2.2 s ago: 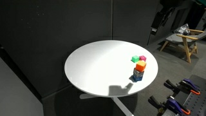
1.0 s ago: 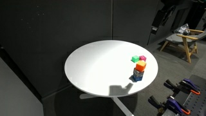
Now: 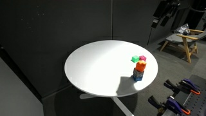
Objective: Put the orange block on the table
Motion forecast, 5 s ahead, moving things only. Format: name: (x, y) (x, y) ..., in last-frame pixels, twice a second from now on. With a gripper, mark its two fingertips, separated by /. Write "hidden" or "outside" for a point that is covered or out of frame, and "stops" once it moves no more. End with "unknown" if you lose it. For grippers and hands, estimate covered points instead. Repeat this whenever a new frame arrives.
gripper: (163, 27)/(154, 28) (161, 33)/(151, 35) (152, 38)/(144, 41) (148, 45)/(143, 49) (149, 48)/(144, 53) (148, 51)/(144, 57) (148, 53)/(142, 58) (148, 56)/(142, 61) (148, 58)/(141, 63) (146, 58)/(140, 63) (145, 59)/(139, 64)

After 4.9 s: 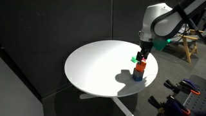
orange block: (141, 66) (141, 66) (141, 66) (142, 64) (145, 59) (145, 52) (143, 50) (140, 49) (137, 51) (136, 54) (137, 56)
gripper: (146, 59)/(139, 64) (146, 60)/(139, 65) (145, 63)/(140, 67) (144, 62)/(141, 65) (149, 57)/(145, 60) (150, 50)/(146, 53) (147, 46)/(143, 48) (144, 47)/(139, 49) (140, 49)/(136, 51) (140, 52)/(136, 54) (141, 54)/(137, 55)

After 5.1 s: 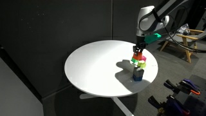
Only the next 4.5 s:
orange block: (137, 56) (135, 60) (133, 64) (130, 68) stops
gripper: (141, 54)/(137, 55) (142, 52)/(136, 55) (142, 50)/(135, 54) (146, 45)/(138, 48) (154, 41)/(147, 44) (165, 37)/(157, 41) (175, 34)/(168, 37) (180, 30)/(173, 33) (182, 30)/(175, 33) (182, 30)/(175, 33)

